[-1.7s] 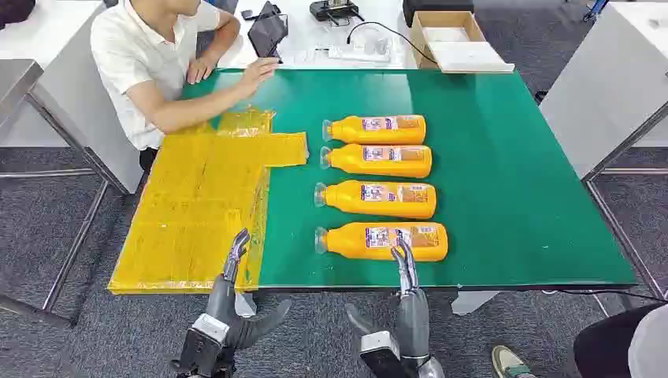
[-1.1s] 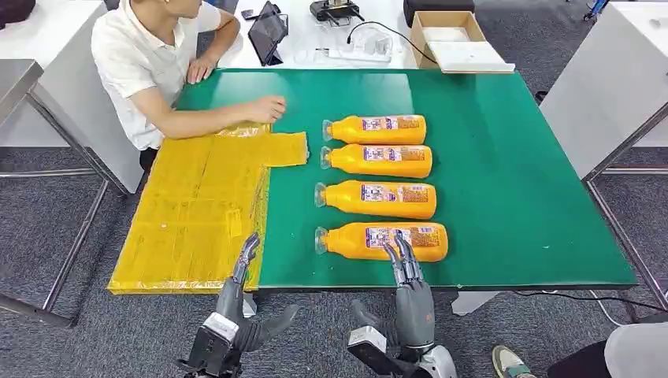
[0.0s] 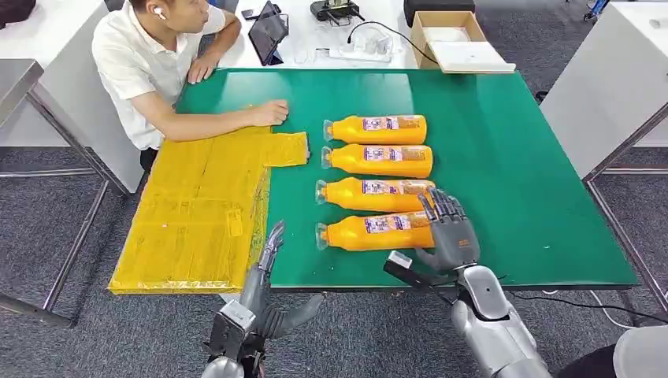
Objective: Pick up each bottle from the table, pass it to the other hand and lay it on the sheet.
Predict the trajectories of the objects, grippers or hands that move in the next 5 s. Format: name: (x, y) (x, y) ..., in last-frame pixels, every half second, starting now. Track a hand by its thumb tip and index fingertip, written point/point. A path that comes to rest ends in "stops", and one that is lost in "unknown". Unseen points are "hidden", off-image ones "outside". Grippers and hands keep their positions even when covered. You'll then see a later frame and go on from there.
orange detergent bottle: (383, 232) (383, 233) (383, 233) (383, 230) (383, 226) (371, 227) (349, 228) (316, 242) (281, 261) (273, 259) (260, 258)
left robot hand: (323, 296)/(282, 222) (323, 296)/(284, 223) (324, 296)/(285, 223) (325, 296)/(288, 222) (325, 295)/(290, 221) (311, 285)/(278, 225) (290, 274)/(263, 228) (289, 271)/(260, 226) (293, 269)/(260, 223) (292, 260)/(271, 219) (277, 258)/(257, 228)
right robot hand: (416, 251)/(421, 195) (405, 256)/(410, 203) (396, 260)/(400, 210) (395, 252)/(397, 208) (393, 245)/(394, 207) (386, 247)/(386, 210) (369, 254)/(367, 211) (342, 269)/(335, 225) (312, 286)/(301, 242) (296, 292)/(287, 239) (284, 311)/(267, 233)

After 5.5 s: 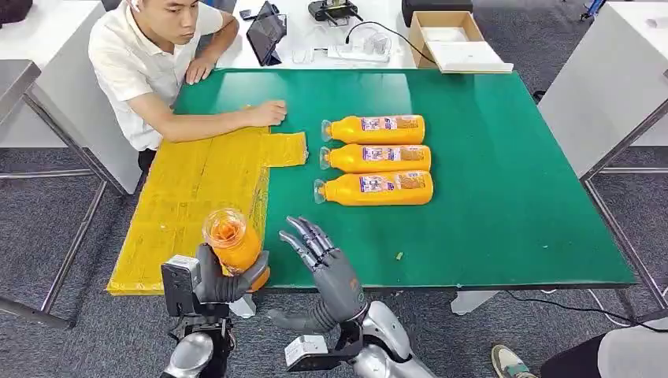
orange detergent bottle: (238, 249) (225, 234) (211, 219) (202, 220) (226, 221) (239, 224) (237, 218) (233, 208) (229, 198) (230, 135) (231, 113)
orange detergent bottle: (376, 188) (376, 188) (376, 188) (376, 188) (376, 188) (376, 188) (377, 198) (378, 215) (379, 231) (380, 237) (381, 228)
left robot hand: (266, 254)/(209, 241) (250, 245)/(218, 218) (235, 236)/(228, 196) (225, 239)/(228, 196) (257, 244)/(260, 194) (283, 245)/(276, 187) (269, 245)/(253, 186) (235, 247)/(218, 193) (200, 249)/(183, 201) (184, 250)/(168, 205) (202, 245)/(186, 198)
right robot hand: (269, 313)/(281, 233) (276, 314)/(281, 229) (283, 315)/(282, 225) (282, 315)/(288, 224) (272, 314)/(291, 228) (275, 318)/(294, 231) (301, 312)/(317, 229) (338, 295)/(353, 224) (375, 279)/(389, 219) (385, 273)/(404, 216) (392, 248)/(404, 199)
human hand (seated person's right) on the left: (278, 102)/(286, 105) (278, 102)/(286, 105) (278, 102)/(286, 105) (278, 103)/(286, 106) (278, 103)/(287, 107) (289, 122)/(300, 128) (290, 145)/(301, 155) (278, 163)/(290, 176) (267, 182)/(279, 196) (261, 126)/(275, 137) (267, 134)/(277, 142)
bystander's human hand: outside outside (603, 172)/(589, 194) (614, 166)/(602, 188) outside outside outside outside outside outside outside

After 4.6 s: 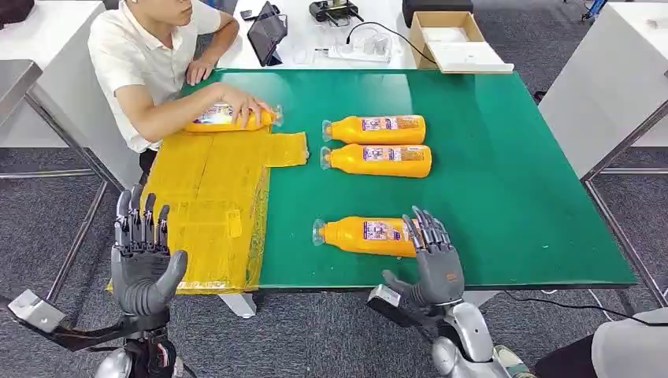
orange detergent bottle: (380, 237) (381, 226) (382, 216) (381, 216) (372, 218) (334, 228) (298, 241) (266, 250) (258, 246) (248, 242) (225, 236)
left robot hand: (184, 251)/(167, 206) (207, 243)/(191, 196) (224, 243)/(210, 196) (231, 241)/(220, 194) (241, 241)/(228, 198) (260, 249)/(235, 218) (274, 260)/(249, 209) (285, 268)/(259, 200) (281, 261)/(255, 206) (273, 252)/(248, 213) (250, 244)/(234, 209)
right robot hand: (384, 273)/(405, 216) (395, 242)/(404, 194) (392, 236)/(398, 190) (394, 235)/(395, 196) (389, 237)/(387, 203) (357, 252)/(353, 212) (323, 267)/(319, 220) (292, 280)/(286, 225) (281, 283)/(270, 221) (272, 288)/(257, 219) (269, 299)/(253, 227)
human hand (seated person's right) on the left: (261, 104)/(276, 115) (268, 142)/(278, 149) stops

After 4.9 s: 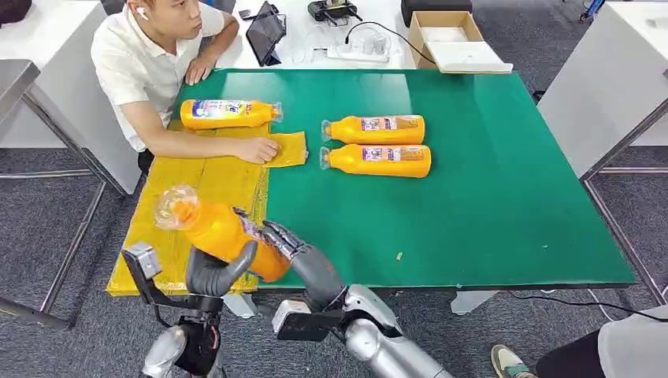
orange detergent bottle: (228, 236) (217, 235) (206, 233) (201, 231) (205, 229) (209, 227) (212, 227) (214, 214) (217, 180) (220, 145) (221, 139)
orange detergent bottle: (378, 160) (378, 160) (378, 160) (378, 160) (378, 160) (380, 175) (383, 213) (382, 236) (383, 235) (383, 234) (376, 230)
left robot hand: (254, 243)/(236, 209) (236, 247)/(228, 209) (219, 250)/(219, 210) (213, 250)/(219, 207) (229, 254)/(231, 203) (246, 254)/(229, 196) (239, 244)/(209, 193) (223, 242)/(202, 197) (220, 245)/(198, 198) (217, 249)/(194, 198) (232, 244)/(212, 193)
right robot hand: (267, 300)/(250, 228) (275, 298)/(264, 225) (284, 295)/(277, 223) (300, 284)/(298, 215) (313, 277)/(315, 211) (322, 279)/(325, 217) (328, 285)/(340, 222) (343, 281)/(364, 220) (377, 270)/(396, 213) (411, 258)/(428, 207) (404, 252)/(415, 200)
human hand (seated person's right) on the left: (269, 140)/(279, 146) (269, 140)/(279, 146) (269, 140)/(279, 146) (270, 141)/(279, 147) (284, 137)/(294, 145) (313, 155)/(320, 165) (331, 199)/(335, 213) (313, 203)/(318, 217) (280, 169)/(289, 183) (247, 136)/(260, 149) (249, 128)/(260, 142)
bystander's human hand: outside outside (602, 206)/(586, 230) (639, 197)/(629, 211) outside outside outside outside outside outside (660, 93)/(647, 104)

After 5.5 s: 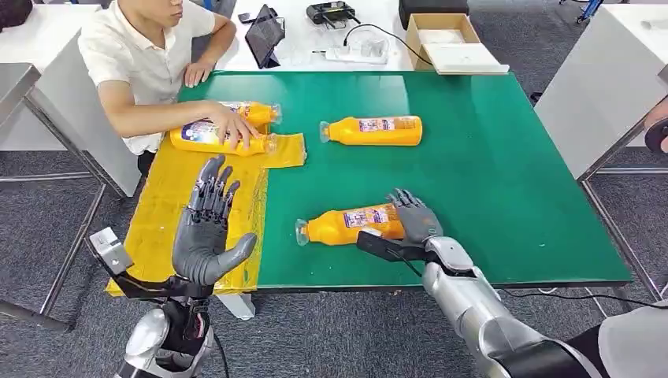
orange detergent bottle: (361, 224) (356, 223) (345, 226) (337, 226) (315, 233) (282, 248) (248, 263) (238, 251) (219, 236) (212, 235) (210, 228)
left robot hand: (254, 235)/(238, 182) (258, 231)/(240, 178) (248, 237)/(224, 191) (253, 259)/(220, 214) (269, 273)/(236, 221) (281, 278)/(254, 216) (293, 282)/(272, 211) (281, 268)/(260, 222) (257, 249)/(235, 217) (221, 254)/(211, 215) (218, 246)/(215, 204)
right robot hand: (388, 242)/(388, 195) (385, 241)/(385, 202) (378, 246)/(376, 210) (371, 256)/(374, 212) (351, 269)/(354, 216) (321, 283)/(316, 226) (291, 298)/(278, 235) (269, 307)/(272, 235) (265, 339)/(268, 263) (326, 297)/(337, 233) (338, 282)/(348, 222)
human hand (seated person's right) on the left: (249, 125)/(261, 138) (240, 156)/(251, 164) (240, 168)/(249, 173) (242, 162)/(250, 166) (241, 160)/(250, 164) (242, 161)/(251, 165) (242, 162)/(252, 166) (242, 162)/(252, 166) (242, 162)/(252, 166) (253, 115)/(262, 118) (287, 107)/(297, 111)
bystander's human hand: (660, 111)/(645, 125) outside outside outside outside outside outside outside outside (646, 182)/(638, 202) (648, 169)/(637, 190)

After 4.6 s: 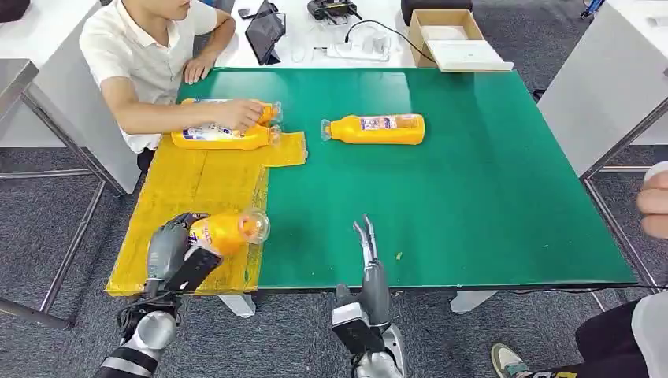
orange detergent bottle: (212, 236) (210, 226) (213, 222) (215, 222) (214, 222) (214, 222) (216, 169) (217, 165) stops
orange detergent bottle: (375, 129) (375, 130) (376, 132) (379, 163) (364, 237) (365, 236) (365, 236) (364, 224) (362, 217) (358, 218) (341, 216)
left robot hand: (213, 256)/(207, 215) (219, 244)/(217, 201) (235, 244)/(233, 193) (238, 239)/(230, 191) (204, 240)/(207, 187) (202, 249)/(199, 190) (207, 244)/(200, 187) (216, 244)/(213, 183) (225, 244)/(225, 181) (230, 242)/(230, 181) (238, 242)/(226, 192)
right robot hand: (341, 285)/(355, 223) (338, 281)/(346, 221) (332, 281)/(337, 222) (322, 284)/(337, 222) (305, 299)/(333, 226) (369, 259)/(379, 202) (378, 260)/(385, 206) (382, 247)/(388, 202) (386, 239)/(389, 200) (386, 240)/(384, 203) (374, 245)/(374, 204)
human hand (seated person's right) on the left: (256, 103)/(265, 107) (295, 108)/(305, 112) (324, 114)/(337, 119) (335, 153)/(344, 160) (316, 216)/(325, 231) (262, 207)/(259, 235) (255, 158)/(254, 183) (213, 191)/(211, 209) (187, 210)/(184, 225) stops
bystander's human hand: (646, 182)/(638, 202) (648, 166)/(636, 187) outside outside outside outside outside outside outside outside outside

